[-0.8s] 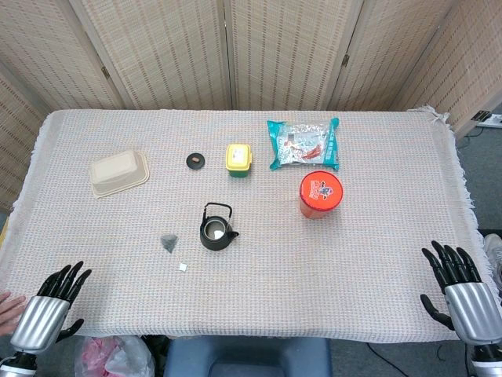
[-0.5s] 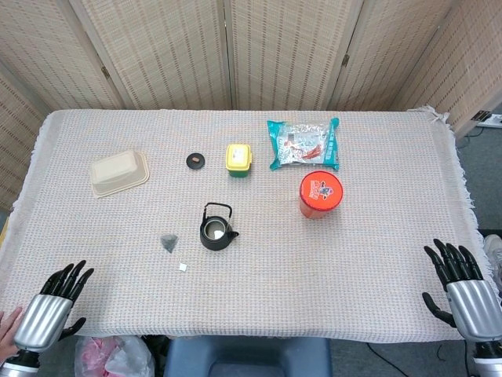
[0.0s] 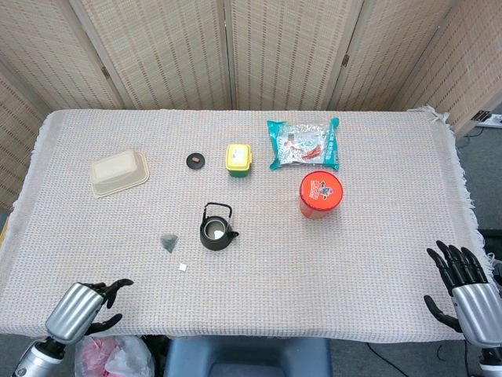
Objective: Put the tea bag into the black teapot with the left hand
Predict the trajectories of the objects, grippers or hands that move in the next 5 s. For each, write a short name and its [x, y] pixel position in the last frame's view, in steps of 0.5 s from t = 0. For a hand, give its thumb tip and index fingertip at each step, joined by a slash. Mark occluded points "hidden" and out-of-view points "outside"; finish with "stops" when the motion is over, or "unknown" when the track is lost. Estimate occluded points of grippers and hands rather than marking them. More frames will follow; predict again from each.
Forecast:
grey pyramid tea bag: [169, 243] [169, 243] [169, 243] [169, 243] [169, 243] [169, 243] [169, 243] [169, 243] [169, 243] [169, 243] [192, 245]
left robot hand: [121, 316]/[133, 283] [169, 293]/[178, 275] [178, 277]/[189, 261] [185, 277]/[194, 263] [183, 276]/[190, 263] [181, 274]/[186, 263] [181, 272]/[184, 266] [180, 270]/[181, 265] [176, 266]/[177, 262] [174, 251]/[176, 247] [185, 224]/[187, 219]
right robot hand: [426, 296]/[428, 249] [448, 292]/[461, 245] [460, 293]/[478, 246] [455, 292]/[470, 245] [453, 292]/[467, 245] [451, 291]/[464, 244] [448, 292]/[460, 244] [446, 291]/[457, 244] [443, 292]/[452, 244] [442, 294]/[452, 245] [445, 290]/[455, 241]

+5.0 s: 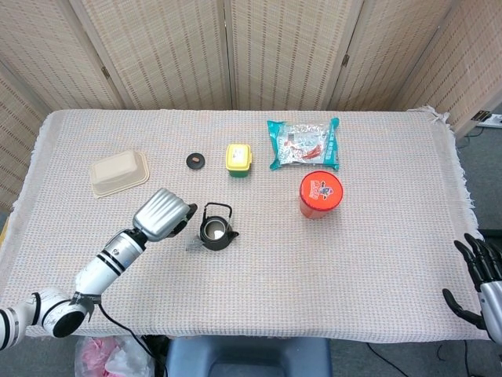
grey pyramid tea bag: [194, 245] [209, 237] [219, 230] [215, 229] stops
left robot hand: [186, 222]/[188, 218] [205, 216]/[210, 210] [221, 210]/[228, 204] [206, 211]/[213, 205] [177, 223]/[183, 217] [147, 240]/[166, 198] [164, 257]/[191, 232] [189, 248]/[212, 229] [196, 245]/[218, 229] stops
right robot hand: [445, 290]/[455, 241] [448, 287]/[460, 238] [452, 284]/[465, 235] [453, 282]/[468, 234] [449, 283]/[463, 235] [447, 287]/[460, 239] [440, 291]/[449, 243] stops

